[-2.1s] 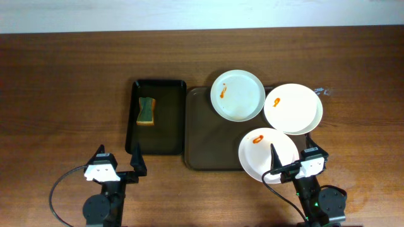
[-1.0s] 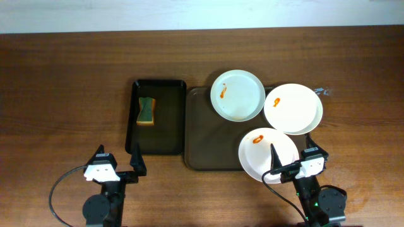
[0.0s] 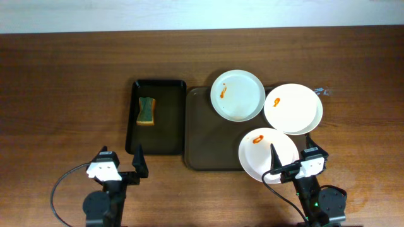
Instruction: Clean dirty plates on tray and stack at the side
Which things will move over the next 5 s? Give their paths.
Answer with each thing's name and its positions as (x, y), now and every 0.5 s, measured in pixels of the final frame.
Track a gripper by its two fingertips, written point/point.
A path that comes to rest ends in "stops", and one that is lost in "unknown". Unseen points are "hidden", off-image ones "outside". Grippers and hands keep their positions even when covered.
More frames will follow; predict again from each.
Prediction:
robot's left gripper: (109, 147)/(140, 146) (115, 120)/(147, 120) (140, 115)/(143, 115) (131, 116)/(149, 115) (127, 118)/(149, 116) (127, 122)/(149, 119) (125, 127)/(152, 123) (124, 127)/(152, 123) (148, 127)/(170, 127) (150, 122)/(174, 123) (145, 123)/(172, 124)

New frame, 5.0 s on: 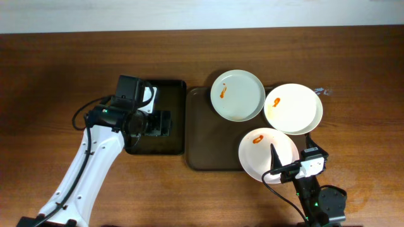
pale green plate: (237, 95) (237, 95) (237, 95) (237, 95) (237, 95) (234, 96) (227, 108) (225, 117) stops
robot's left gripper: (145, 123)/(172, 124) (141, 120)/(169, 121) (140, 118)/(171, 119) (140, 117)/(171, 118) (140, 116)/(171, 117) (140, 115)/(171, 116) (136, 113)/(166, 114) (141, 108)/(163, 108) (143, 114)/(165, 114) (149, 119)/(171, 119) (151, 120)/(160, 120)
robot's right gripper: (273, 145)/(305, 137) (270, 146)/(302, 137) (274, 123)/(307, 119) (255, 84)/(270, 85) (260, 98)/(268, 98) (257, 94)/(263, 93) (253, 107)/(253, 107) (251, 117)/(251, 117) (250, 116)/(252, 116) (247, 116)/(254, 116) (240, 116)/(261, 116)

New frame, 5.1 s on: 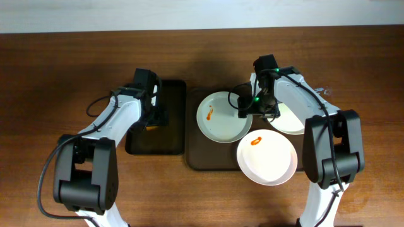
green and yellow sponge: (150, 118) (150, 120) (150, 123) (151, 122) (152, 122) (152, 123) (151, 123) (152, 122) (151, 117) (147, 98) (155, 97)
robot's left gripper: (146, 121)/(165, 120) (147, 132)/(162, 131) (139, 110)/(167, 109) (147, 110)/(170, 109) (149, 109)/(169, 108) (157, 114)/(159, 114) (145, 121)/(169, 120) (151, 120)/(163, 120) (156, 110)/(156, 110) (147, 89)/(147, 89) (150, 90)/(150, 90)
robot's right gripper: (239, 116)/(262, 116) (239, 116)/(262, 116) (239, 116)/(262, 116) (239, 116)/(262, 116) (239, 117)/(262, 117) (239, 117)/(262, 117) (247, 118)/(255, 118) (250, 118)/(251, 118) stops

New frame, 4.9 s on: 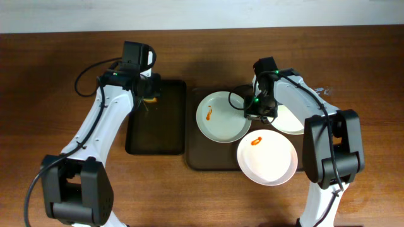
green and yellow sponge: (150, 95) (175, 104) (202, 114) (211, 112) (214, 100) (218, 95) (221, 94) (224, 92) (223, 95) (207, 89) (160, 106)
robot's left gripper: (151, 86)/(151, 86) (185, 82)/(185, 82) (214, 110)/(214, 110) (214, 114)/(214, 114) (214, 97)/(214, 97) (207, 60)/(207, 60) (228, 78)/(228, 78) (227, 86)/(227, 86) (223, 92)/(223, 92) (203, 92)/(203, 92) (165, 100)/(165, 100)

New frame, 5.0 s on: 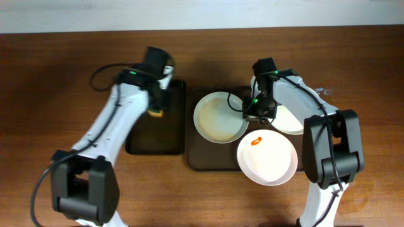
green and yellow sponge: (157, 107) (153, 109) (151, 104) (145, 103) (143, 104) (142, 105) (141, 106) (142, 106) (148, 106) stops
pale green plate: (221, 117) (220, 117) (217, 115) (208, 101) (189, 98) (181, 78) (172, 78) (198, 81) (364, 90) (368, 134) (368, 134)
robot's left gripper: (161, 101)/(161, 101) (159, 109)/(159, 109) (153, 103)/(153, 103) (147, 102)/(147, 102) (145, 103)/(145, 103) (144, 104)/(144, 104) (144, 104)/(144, 104) (145, 104)/(145, 104) (151, 105)/(151, 105) (151, 105)/(151, 105) (155, 106)/(155, 106)
robot's right gripper: (247, 120)/(248, 120) (244, 118)/(251, 118) (242, 117)/(242, 117) (235, 98)/(235, 98) (212, 92)/(212, 92) (201, 75)/(201, 75) (197, 74)/(197, 74) (230, 78)/(230, 78) (393, 113)/(393, 113) (373, 128)/(383, 144) (314, 117)/(332, 126)

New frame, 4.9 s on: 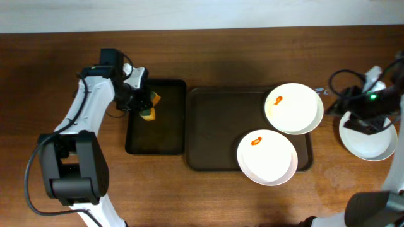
pinkish white plate: (267, 158) (267, 158) (260, 154) (248, 147) (236, 140) stops
robot's right gripper: (325, 113)/(342, 124) (291, 158)/(306, 165) (289, 177)/(289, 177) (281, 134)/(281, 134) (257, 135)/(272, 134) (254, 139)/(284, 137) (253, 135)/(282, 133) stops

